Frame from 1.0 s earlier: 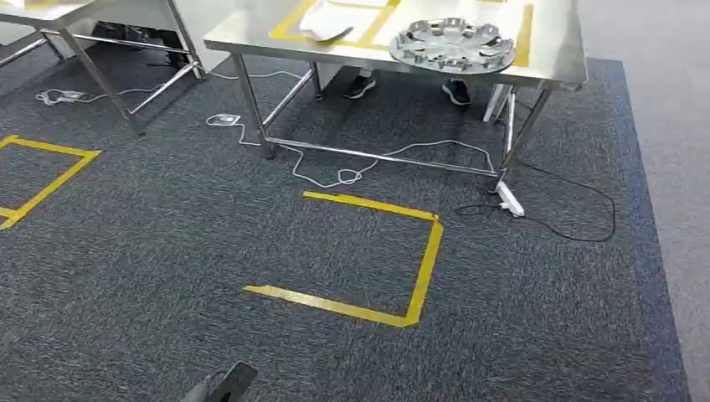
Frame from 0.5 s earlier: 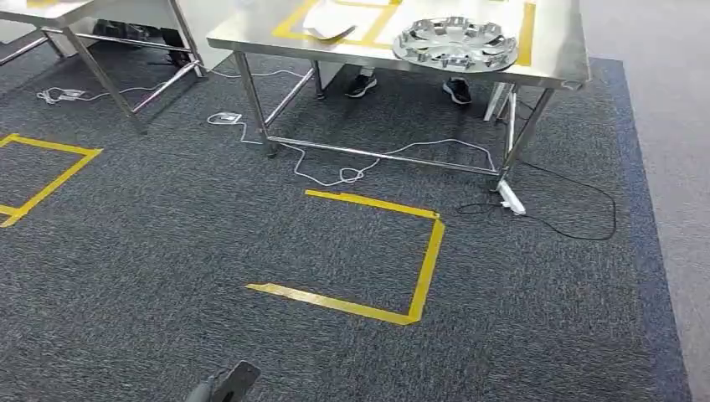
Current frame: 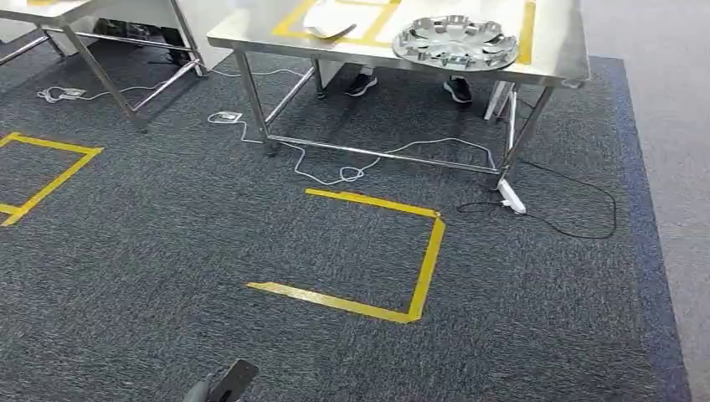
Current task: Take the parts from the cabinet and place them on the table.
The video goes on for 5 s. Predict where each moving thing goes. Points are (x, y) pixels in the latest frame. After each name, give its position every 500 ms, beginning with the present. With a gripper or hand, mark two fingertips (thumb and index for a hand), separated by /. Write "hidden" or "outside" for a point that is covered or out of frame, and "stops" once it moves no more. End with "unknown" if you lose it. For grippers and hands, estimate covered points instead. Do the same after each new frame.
left gripper: (248, 364)/(231, 371) (250, 364)/(232, 372) (251, 364)/(233, 371) (252, 362)/(234, 370) (252, 362)/(234, 370) (253, 361)/(234, 369) (252, 362)/(233, 369) (251, 361)/(234, 369) (231, 368)/(214, 376) (209, 383)/(196, 390) (192, 384)/(179, 391)
human hand on the left: outside outside outside outside (691, 131)/(698, 134) (599, 102)/(612, 111) (511, 91)/(524, 98) (419, 87)/(430, 92) (328, 106)/(325, 107) (256, 117)/(250, 117) (183, 130)/(176, 129)
human hand on the right: outside outside outside outside outside (692, 225)/(690, 238) (627, 193)/(628, 204) (578, 160)/(585, 169) (510, 113)/(518, 117) (438, 88)/(447, 88) (365, 87)/(373, 86)

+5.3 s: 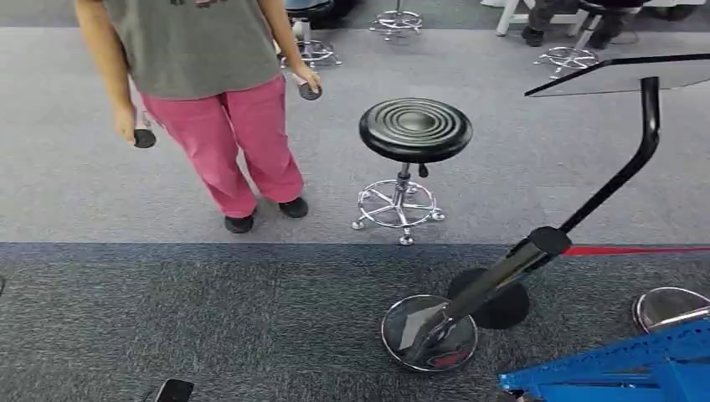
left gripper: (181, 382)/(167, 390) (175, 386)/(163, 392) (173, 386)/(160, 393) (174, 387)/(162, 393) (174, 387)/(162, 394) (174, 388)/(162, 395) (173, 390)/(161, 397) (170, 394)/(159, 399) (166, 395)/(155, 400) (164, 395)/(153, 400) (158, 393)/(148, 400)
right gripper: (526, 394)/(538, 400) (542, 398)/(552, 400) (541, 399)/(550, 400) (548, 399)/(557, 400) (546, 397)/(557, 400) (547, 397)/(559, 400) (549, 397)/(561, 400) (547, 397)/(559, 400) (544, 396)/(557, 400) (544, 394)/(556, 400) (535, 390)/(547, 398)
human hand on the left: (133, 139)/(125, 138) (69, 158)/(60, 154) outside outside outside outside outside outside outside outside outside
human hand on the right: (316, 90)/(323, 89) (232, 99)/(238, 96) (145, 115)/(151, 111) (77, 133)/(82, 129) outside outside outside outside outside outside outside

